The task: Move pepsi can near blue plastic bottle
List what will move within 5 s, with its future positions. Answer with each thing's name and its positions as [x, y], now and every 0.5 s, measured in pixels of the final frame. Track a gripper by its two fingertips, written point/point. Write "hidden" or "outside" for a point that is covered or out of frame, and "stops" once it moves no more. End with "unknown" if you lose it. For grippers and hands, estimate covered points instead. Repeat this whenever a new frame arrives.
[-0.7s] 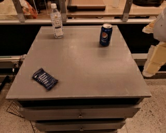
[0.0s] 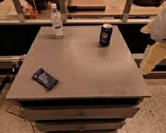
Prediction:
blue pepsi can: [106, 35] [106, 35] [106, 35] [106, 35] [106, 35] [106, 35] [105, 34] [103, 32] [102, 28] [97, 26] [89, 26]
robot gripper with yellow fingers: [141, 72]/[141, 31] [131, 64]/[137, 30] [122, 57]/[130, 29] [113, 51]/[121, 29] [105, 45]/[112, 29] [98, 42]/[105, 29] [97, 38]/[101, 28] [97, 33]/[99, 26] [96, 29]/[98, 23] [92, 26]/[94, 20] [83, 26]/[86, 20]

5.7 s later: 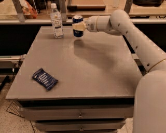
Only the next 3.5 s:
blue pepsi can: [78, 26] [72, 28] [67, 26] [66, 26] [66, 28] [66, 29] stops
robot gripper with yellow fingers: [73, 26]/[75, 21] [67, 28]/[69, 22] [62, 26]/[65, 21] [61, 26]/[63, 21] [60, 28]/[63, 22] [60, 30]/[63, 24] [60, 34]/[64, 23] [69, 31]/[73, 20]

